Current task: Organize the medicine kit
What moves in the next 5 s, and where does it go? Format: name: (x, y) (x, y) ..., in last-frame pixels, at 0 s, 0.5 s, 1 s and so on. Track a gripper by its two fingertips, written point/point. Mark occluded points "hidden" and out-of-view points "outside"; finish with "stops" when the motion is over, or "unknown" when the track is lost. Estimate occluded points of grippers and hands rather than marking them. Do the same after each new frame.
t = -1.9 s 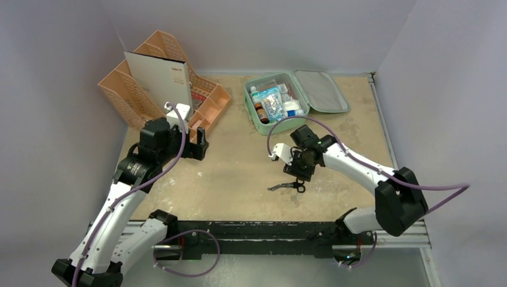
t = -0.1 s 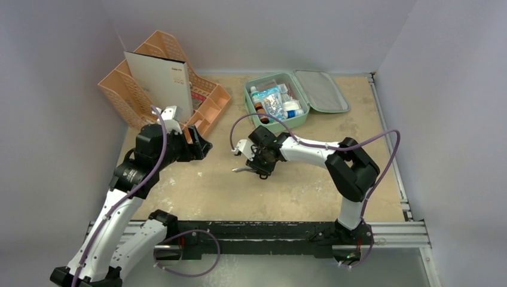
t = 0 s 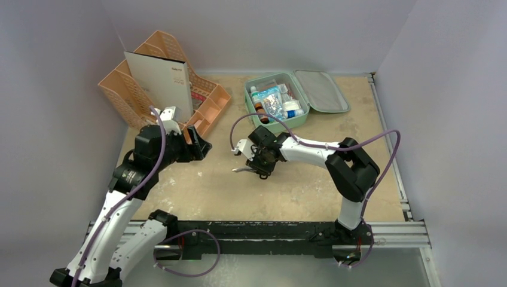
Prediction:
robot's left gripper: (193, 145)/(210, 144) (195, 148)/(211, 146) (195, 155)/(211, 151) (213, 164)/(224, 160) (232, 153)/(233, 153) (235, 155)/(235, 155) stops
robot's right gripper: (262, 173)/(264, 169) (261, 173)/(263, 169) (261, 171)/(261, 171) (260, 173)/(260, 173) (262, 168)/(266, 164) (268, 166)/(272, 162) (268, 166)/(276, 160) (267, 165)/(274, 161) (263, 164)/(269, 161) (268, 163)/(273, 160) (267, 162)/(270, 160)

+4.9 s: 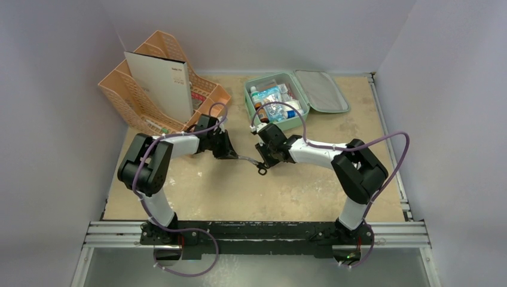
robot's left gripper: (237, 156)/(237, 156) (238, 153)/(238, 152) (238, 153)/(238, 153) (238, 152)/(239, 152) (238, 147)/(239, 147) (242, 146)/(243, 146) (243, 150)/(244, 150) (243, 150)/(244, 150) (239, 152)/(242, 152) stops

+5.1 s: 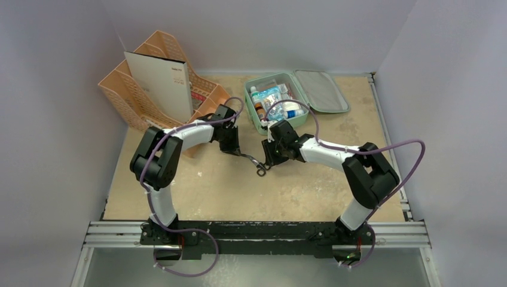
black-handled scissors: (255, 163) (256, 162) (258, 156) (264, 134) (272, 102) (277, 96) (275, 102) (272, 105) stops
robot's left gripper: (239, 154)/(240, 154) (239, 154)/(240, 154) (235, 150)/(241, 150) (230, 139)/(246, 140) (225, 146)/(241, 152) (221, 153)/(237, 160) (218, 151)/(235, 159) (211, 150)/(231, 158) (207, 147)/(228, 155) stops
robot's right gripper: (267, 163)/(272, 161) (270, 162)/(271, 162) (271, 161)/(271, 161) (273, 149)/(273, 149) (286, 107)/(286, 107) (289, 97)/(289, 97) (285, 102)/(289, 103) (289, 92)/(298, 94) (285, 108)/(293, 113) (282, 117)/(289, 122) (280, 121)/(285, 125)

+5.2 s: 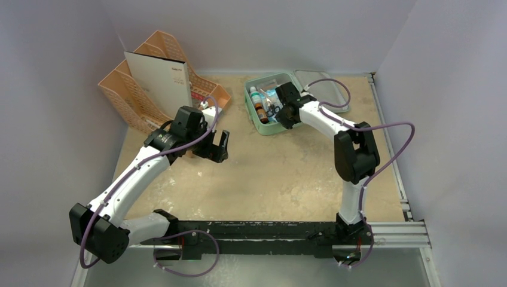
black-handled scissors: (271, 105) (270, 110) (272, 126) (276, 145) (279, 153) stops
mint green medicine case: (294, 99) (291, 103) (288, 114) (287, 129) (287, 135) (288, 136) (288, 136) (288, 136) (288, 134) (289, 128) (290, 121)
robot's left gripper: (206, 147)/(227, 156) (206, 147)/(227, 156) (205, 148)/(226, 157) (205, 148)/(226, 156) (210, 147)/(231, 154) (217, 147)/(237, 154) (221, 146)/(240, 152) (226, 149)/(242, 153) (232, 153)/(243, 154) (237, 153)/(245, 153) (238, 153)/(246, 153)
robot's right gripper: (280, 121)/(284, 124) (285, 127)/(287, 129) (295, 141)/(297, 142) (306, 155)/(308, 155) (302, 157)/(316, 159) (308, 131)/(327, 140) (319, 120)/(330, 133) (313, 118)/(320, 131) (315, 111)/(321, 122) (316, 103)/(319, 113) (317, 98)/(321, 106)

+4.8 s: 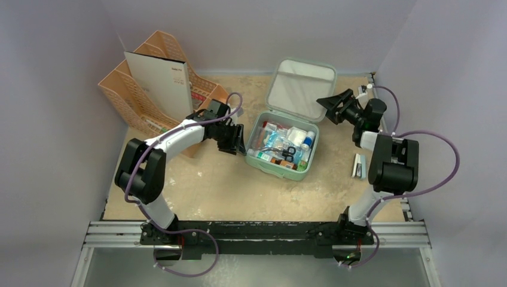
mint green medicine case: (291, 120) (287, 125) (286, 131) (286, 136) (282, 149) stops
robot's left gripper: (238, 153)/(245, 153) (238, 152)/(246, 152) (233, 138)/(242, 137) (224, 136)/(234, 135) (224, 138)/(234, 137) (226, 136)/(237, 135) (231, 154)/(242, 153) (235, 140)/(248, 138) (234, 139)/(248, 138) (242, 141)/(252, 139) (245, 153)/(250, 151)
robot's right gripper: (317, 100)/(320, 109) (314, 99)/(320, 104) (312, 116)/(322, 119) (312, 122)/(323, 124) (314, 115)/(324, 117) (317, 129)/(329, 138) (308, 145)/(317, 151) (307, 145)/(317, 150) (305, 128)/(316, 134) (307, 127)/(321, 135) (307, 158)/(316, 164)

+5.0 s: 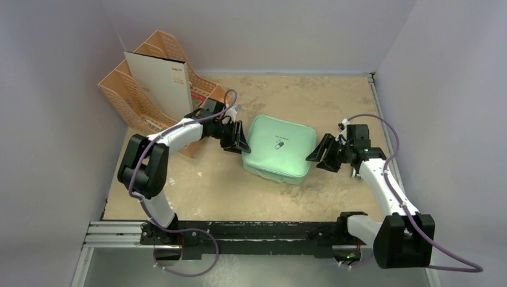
mint green medicine case: (280, 149) (283, 147) (283, 145) (284, 144) (283, 144) (283, 142) (288, 138) stops
robot's left gripper: (245, 152)/(250, 151) (256, 167)/(260, 166) (272, 171)/(279, 171) (263, 151)/(273, 152) (240, 135)/(251, 135) (246, 145)/(251, 145) (263, 159)/(268, 160) (249, 144)/(258, 148) (254, 147)/(254, 162) (257, 152)/(255, 165) (259, 148)/(259, 154)
robot's right gripper: (307, 158)/(316, 164) (309, 143)/(314, 145) (303, 110)/(312, 114) (310, 125)/(322, 130) (306, 145)/(318, 153) (303, 141)/(311, 146) (305, 122)/(317, 126) (317, 120)/(331, 123) (309, 129)/(323, 132) (308, 136)/(322, 138) (307, 148)/(320, 151)

